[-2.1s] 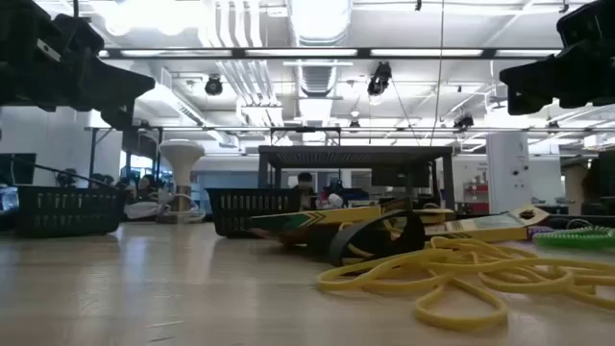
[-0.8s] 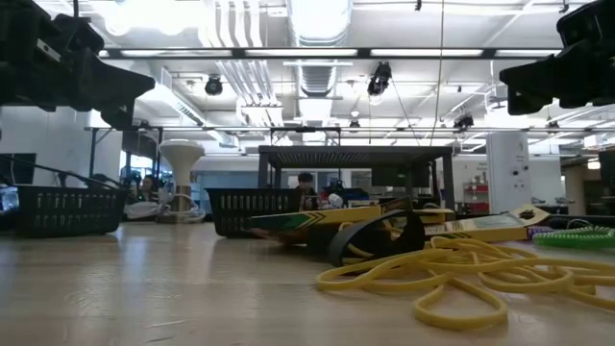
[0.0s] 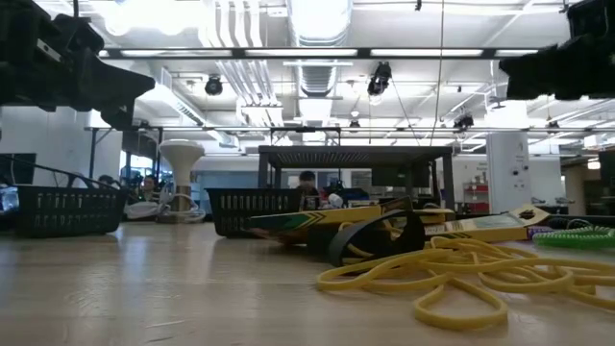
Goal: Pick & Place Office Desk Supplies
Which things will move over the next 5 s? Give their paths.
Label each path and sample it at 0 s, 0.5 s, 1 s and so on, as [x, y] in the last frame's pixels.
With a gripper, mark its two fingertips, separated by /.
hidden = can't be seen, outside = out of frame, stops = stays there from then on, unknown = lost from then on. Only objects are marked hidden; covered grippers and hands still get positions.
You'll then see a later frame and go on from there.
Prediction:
black slotted basket: [611, 190] [611, 190] [611, 190] [611, 190] [611, 190] [603, 168] [588, 132] [412, 51] [394, 119] [393, 128] [396, 129]
green spiral cord: [577, 238] [577, 238] [577, 238] [577, 238] [577, 238] [570, 238] [560, 237] stops
robot's left gripper: [154, 85]/[153, 84] [154, 85]/[153, 84] [154, 85]/[153, 84] [159, 90]/[158, 89] [161, 93]/[160, 91] [161, 93]/[160, 92] [160, 83]/[159, 81] [160, 78]/[159, 76] [165, 96]/[165, 95] stops
robot's right gripper: [501, 61]/[501, 61] [488, 33]/[488, 33] [502, 63]/[502, 64] outside outside outside outside [429, 54]/[428, 54] [404, 114]/[404, 114] [400, 126]/[400, 126] [402, 128]/[402, 128]

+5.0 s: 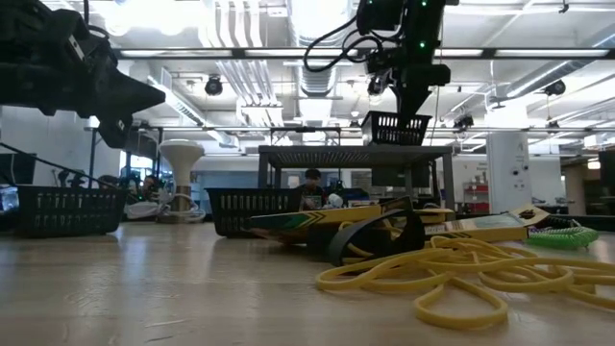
black slotted basket: [255, 212] [255, 212] [255, 212] [255, 212] [255, 212] [255, 212] [255, 212] [256, 210] [264, 198] [272, 186] [283, 167]
robot's left gripper: [166, 99]/[165, 97] [166, 99]/[165, 98] [166, 99]/[165, 98] [166, 99]/[165, 98] [164, 100]/[163, 98] [143, 41]/[143, 40] [223, 92]/[222, 92] [269, 156]/[263, 154] [247, 197]/[242, 202] [251, 203]/[250, 203] [281, 114]/[281, 113]
robot's right gripper: [402, 128]/[402, 128] [410, 129]/[409, 129] [411, 129]/[409, 128] [406, 125]/[404, 124] [382, 84]/[382, 86] outside [407, 30]/[397, 41] [472, 80]/[459, 87] stops

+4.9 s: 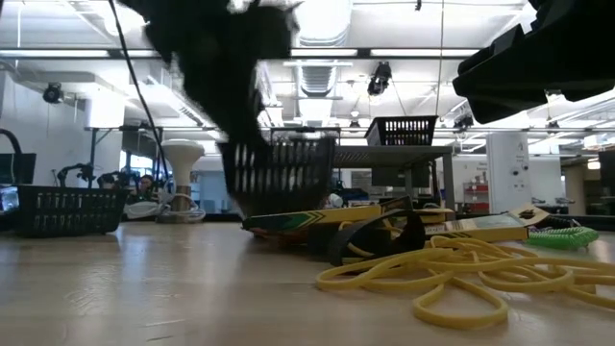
black slotted basket: [278, 177] [302, 129] [324, 98] [337, 125] [339, 127] [341, 132] stops
black slotted basket: [71, 210] [71, 210] [71, 210] [71, 210] [71, 210] [71, 210] [71, 210] [71, 210] [71, 210] [73, 211] [86, 211]
robot's left gripper: [268, 153]/[268, 152] [326, 33]/[326, 32] [322, 83]/[323, 83] [335, 120]/[335, 120] [338, 119]/[339, 119] [338, 119]/[339, 121] [341, 55]/[345, 53] outside [121, 135]/[127, 136] [80, 190]/[94, 196] [80, 205]/[84, 206]

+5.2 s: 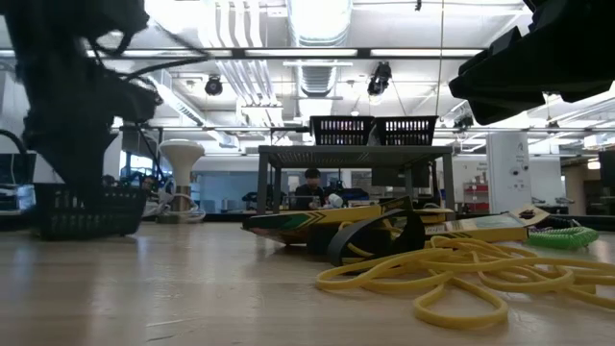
black slotted basket: [90, 211] [199, 88] [249, 98] [277, 110] [279, 123] [283, 128] stops
robot's left gripper: [98, 204]/[98, 204] [185, 46]/[184, 44] [246, 87]/[245, 87] [273, 103]/[273, 103] [273, 114]/[273, 114] [280, 122]/[280, 122] [288, 119]/[286, 121] [289, 64]/[290, 60] [294, 68]/[289, 61] [274, 162]/[275, 158] [272, 175]/[275, 174]
robot's right gripper: [465, 85]/[456, 90] [466, 85]/[456, 91] [466, 85]/[457, 91] [466, 86]/[457, 91] [467, 85]/[457, 91] [467, 85]/[457, 91] [466, 85]/[457, 91] [466, 86]/[457, 91] [446, 117]/[441, 121] [434, 155]/[425, 156] [428, 208]/[411, 195]

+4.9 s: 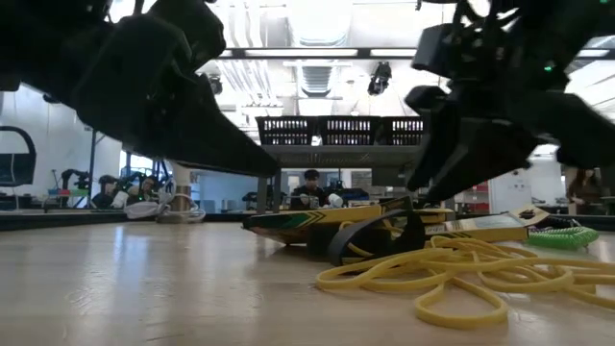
small Crayola crayon box: [419, 215] [419, 215] [396, 209] [398, 133] [402, 40] [417, 45] [442, 68] [413, 74] [401, 67] [401, 72] [409, 41]
flat yellow carton with hang tab: [479, 228] [477, 229] [459, 229] stops
robot's left gripper: [274, 173]/[276, 171] [271, 180]/[273, 179] [271, 180]/[274, 179] [271, 180]/[274, 178] [271, 179]/[273, 178] [319, 108]/[325, 115] [387, 37]/[400, 37] [378, 79]/[394, 72] [381, 82]/[384, 80] [383, 82]/[385, 81] [398, 43]/[400, 39]
robot's right gripper: [429, 201]/[412, 189] [409, 228]/[399, 215] [384, 195]/[384, 195] [388, 85]/[388, 85] [404, 8]/[404, 8] [412, 3]/[412, 3] [444, 39]/[444, 39] [411, 29]/[411, 29] [406, 26]/[406, 26] [446, 6]/[441, 12] [460, 63]/[449, 77]

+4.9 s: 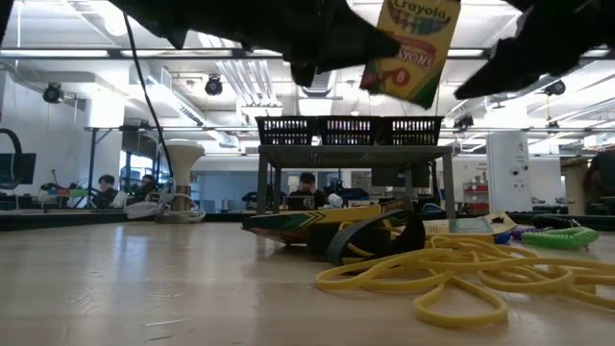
small Crayola crayon box: [412, 47] [395, 17] [392, 19] [405, 40] [411, 57] [407, 67] [403, 85] [398, 115] [398, 121] [401, 130] [403, 136]
robot's left gripper: [396, 50]/[398, 47] [382, 23]/[384, 19] [379, 24]/[381, 19] [379, 24]/[381, 19] [359, 58]/[365, 43] [325, 122]/[331, 110] [315, 139]/[323, 134] stops
robot's right gripper: [467, 84]/[457, 93] [468, 13]/[451, 33] outside/[403, 18] [395, 6]/[394, 9] [432, 59]/[431, 61] [420, 41]/[420, 42] [403, 89]/[403, 90] [394, 115]/[395, 117] [392, 117]/[393, 118] [390, 119]/[393, 123] [394, 110]/[399, 119]

